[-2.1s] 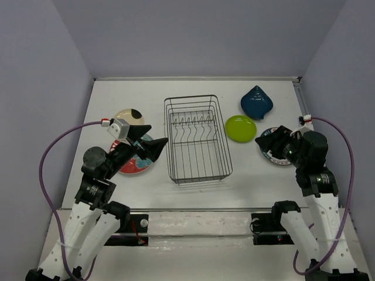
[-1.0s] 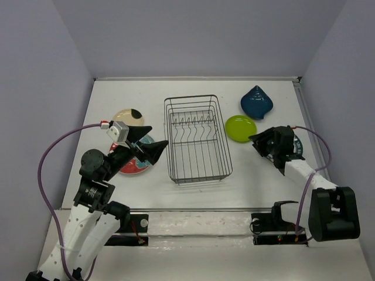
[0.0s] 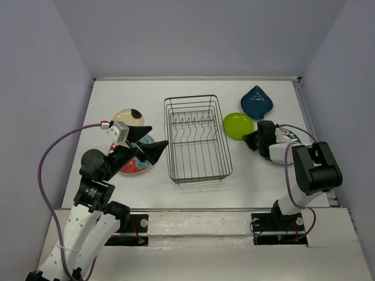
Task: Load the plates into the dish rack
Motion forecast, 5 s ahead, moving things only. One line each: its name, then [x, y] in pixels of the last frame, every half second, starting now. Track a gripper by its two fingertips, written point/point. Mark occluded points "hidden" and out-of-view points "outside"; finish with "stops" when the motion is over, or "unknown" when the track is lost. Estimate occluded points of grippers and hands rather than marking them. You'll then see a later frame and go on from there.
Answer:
lime green plate: [238, 126] [240, 122] [227, 94] [214, 115] [216, 116] [214, 119] [211, 123] stops
dark blue leaf-shaped plate: [257, 103] [257, 103] [257, 103] [257, 103] [257, 103] [257, 103] [257, 103] [257, 103] [256, 103] [255, 102] [256, 94]
robot's right gripper: [244, 136]/[244, 137] [249, 134]/[249, 134] [242, 101]/[242, 101] [229, 115]/[229, 115] [232, 113]/[232, 113] [226, 116]/[226, 116] [218, 116]/[227, 116] [262, 100]/[270, 104] [268, 106]/[273, 111] [263, 105]/[267, 110] [266, 106]/[266, 106]

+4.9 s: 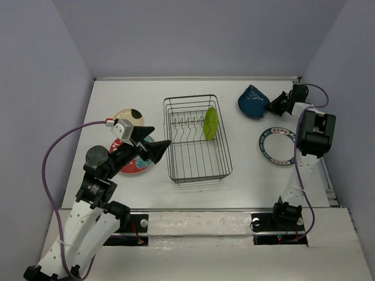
dark blue leaf-shaped plate: [254, 102] [265, 61] hidden hidden hidden hidden [207, 117] [204, 118] [204, 120] [203, 123] [203, 123]
robot's left gripper: [155, 127]/[171, 140] [152, 127]/[169, 137] [141, 125]/[159, 129] stops
robot's right gripper: [264, 107]/[264, 107] [282, 63]/[282, 64] [230, 70]/[230, 70] [206, 85]/[206, 85] [213, 100]/[213, 100] [217, 104]/[217, 104] [217, 106]/[217, 106] [214, 107]/[214, 107] [207, 109]/[209, 109] [199, 117]/[207, 115] [264, 109]/[276, 117]

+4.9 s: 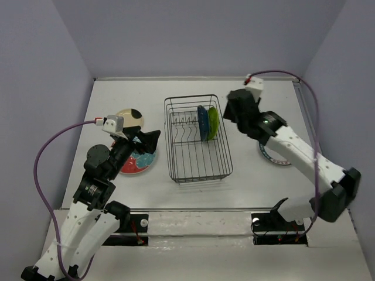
white plate with teal lettered rim: [281, 146] [281, 146] [280, 146] [279, 142] [264, 88] hidden hidden [193, 117] hidden hidden [194, 120]
robot's left gripper: [141, 126]/[160, 130] [142, 127]/[161, 132] [143, 127]/[162, 132] [144, 127]/[162, 132] [144, 127]/[162, 132] [138, 126]/[157, 129] [129, 126]/[149, 126] [132, 127]/[151, 127] stops
robot's right gripper: [228, 110]/[241, 113] [298, 146]/[305, 159] [288, 156]/[291, 168] [287, 156]/[287, 156] [284, 100]/[284, 100] [212, 85]/[212, 85] [197, 105]/[197, 105] [198, 110]/[198, 110] [202, 105]/[202, 105] [203, 106]/[203, 106] [199, 117]/[204, 116]

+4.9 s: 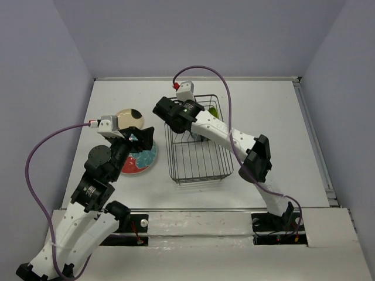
cream plate with black patch: [128, 121] [128, 121] [128, 121] [128, 121] [129, 121] [122, 106] [136, 110] [156, 121] [167, 121] hidden hidden
robot's left gripper: [133, 127]/[153, 127] [130, 128]/[150, 124] [118, 129]/[131, 119] [112, 129]/[117, 123] [114, 130]/[117, 126] [111, 116]/[111, 116] [132, 104]/[132, 104] [148, 124]/[148, 124] [135, 123]/[149, 122] [131, 126]/[150, 125] [130, 128]/[149, 126]
robot's right gripper: [200, 115]/[201, 115] [201, 111]/[214, 110] [213, 132]/[223, 130] [212, 149]/[220, 146] [209, 149]/[217, 147] [200, 147]/[211, 142] [178, 133]/[194, 125] [172, 126]/[183, 122] [180, 109]/[180, 109] [189, 112]/[189, 112] [195, 116]/[195, 116]

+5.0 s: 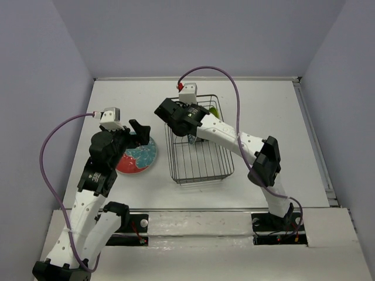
cream plate with black patch: hidden hidden [193, 161] [193, 161] [193, 162] [189, 143] [187, 130] hidden hidden [186, 126] [186, 126]
robot's left gripper: [130, 128]/[149, 126] [125, 130]/[145, 126] [115, 140]/[133, 132] [117, 139]/[134, 130] [135, 131]/[152, 129] [140, 131]/[157, 132] [136, 132]/[154, 131] [136, 133]/[154, 132] [136, 133]/[154, 133] [135, 136]/[153, 133] [121, 145]/[137, 136]
robot's right gripper: [195, 116]/[195, 116] [184, 120]/[192, 120] [181, 115]/[192, 114] [198, 146]/[211, 142] [203, 158]/[204, 158] [205, 144]/[205, 144] [195, 110]/[195, 110] [194, 109]/[194, 109] [193, 111]/[193, 111] [186, 116]/[192, 113] [185, 115]/[194, 112]

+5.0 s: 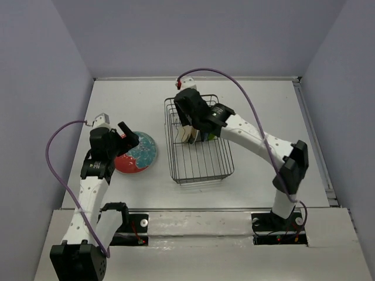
red plate with teal flower: [133, 153] [133, 153] [136, 149] [139, 144] [140, 137] [141, 123] [142, 108] [158, 112] [179, 125] [182, 126] [189, 116]
robot's left gripper: [121, 145]/[137, 136] [111, 166]/[123, 151] [118, 169]/[125, 155] [126, 152]/[126, 152] [124, 151]/[124, 151] [121, 140]/[121, 140] [110, 114]/[110, 114] [141, 120]/[142, 120] [153, 127]/[153, 127] [156, 129]/[157, 129] [145, 120]/[159, 121]
robot's right gripper: [185, 116]/[194, 112] [198, 131]/[207, 127] [200, 134]/[209, 130] [198, 138]/[207, 134] [190, 141]/[202, 135] [182, 138]/[198, 129] [186, 128]/[203, 122] [194, 118]/[210, 114] [190, 125]/[199, 121] [195, 125]/[195, 125] [205, 117]/[205, 117]

